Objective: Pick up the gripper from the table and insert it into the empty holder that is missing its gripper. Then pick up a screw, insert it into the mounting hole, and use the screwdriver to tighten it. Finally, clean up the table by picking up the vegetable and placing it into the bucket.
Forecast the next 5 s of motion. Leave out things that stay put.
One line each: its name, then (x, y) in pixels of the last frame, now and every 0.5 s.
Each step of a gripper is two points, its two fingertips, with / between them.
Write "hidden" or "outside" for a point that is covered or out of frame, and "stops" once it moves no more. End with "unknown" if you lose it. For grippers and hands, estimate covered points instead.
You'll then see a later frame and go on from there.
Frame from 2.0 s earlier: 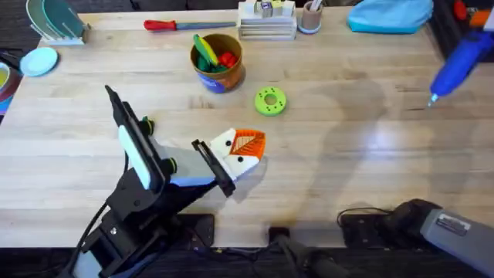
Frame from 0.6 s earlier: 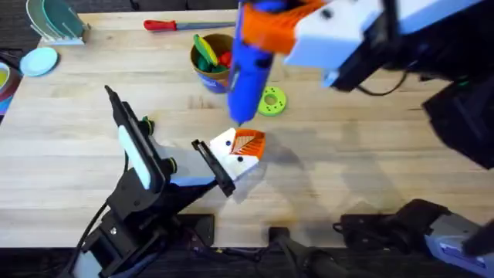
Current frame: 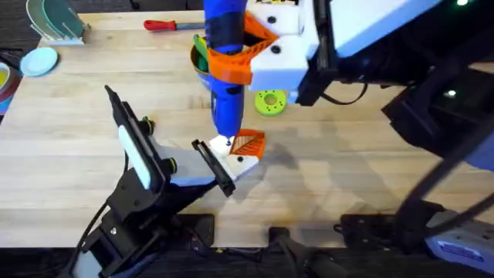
blue electric screwdriver: (226, 59) (223, 60) (218, 67) (219, 67) (220, 67) (227, 56) (277, 32) (364, 76) (373, 90) (365, 71) (364, 69)
left gripper: (264, 133)/(266, 135) (264, 133)/(266, 135) (264, 133)/(266, 135) (264, 133)/(266, 135) (264, 133)/(266, 135) (264, 133)/(265, 135) (262, 132)/(264, 134) (262, 132)/(264, 134) (262, 132)/(264, 134) (262, 132)/(264, 134) (251, 120)/(277, 146)
right gripper: (208, 63)/(213, 37) (205, 66)/(210, 39) (201, 73)/(205, 46) (202, 73)/(206, 46) (203, 73)/(207, 45) (210, 59)/(215, 35) (262, 25)/(270, 12) (352, 77)/(364, 64) (361, 97)/(366, 81) (352, 81)/(359, 64) (336, 78)/(364, 43)

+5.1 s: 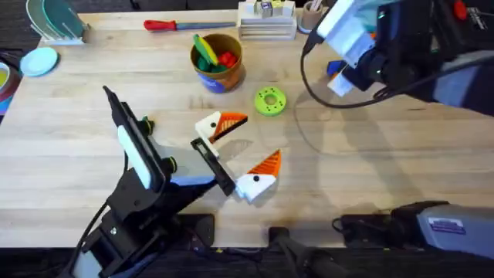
green toy vegetable bundle: (143, 135) hidden hidden (143, 135) (143, 135) (143, 135) (143, 135) (143, 135) (151, 110) (160, 85) (168, 60)
left gripper: (248, 117)/(280, 149) (186, 102)/(232, 116) (141, 107)/(195, 120) (96, 112)/(158, 124) (67, 108)/(137, 104) (74, 102)/(134, 100) (97, 124)/(142, 124) (129, 138)/(164, 141) (139, 112)/(166, 113) (149, 85)/(169, 86) (159, 59)/(171, 59)
right gripper: (332, 77)/(366, 39) (329, 57)/(363, 29) (334, 56)/(367, 29) (340, 54)/(370, 28) stops

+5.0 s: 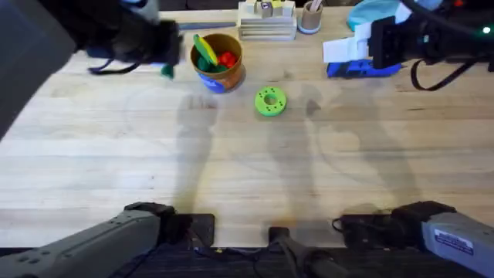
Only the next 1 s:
green toy vegetable bundle: (168, 60) (214, 46) (218, 57)
left gripper: (159, 59)/(171, 59) (208, 45)/(218, 46) (213, 56)/(224, 57)

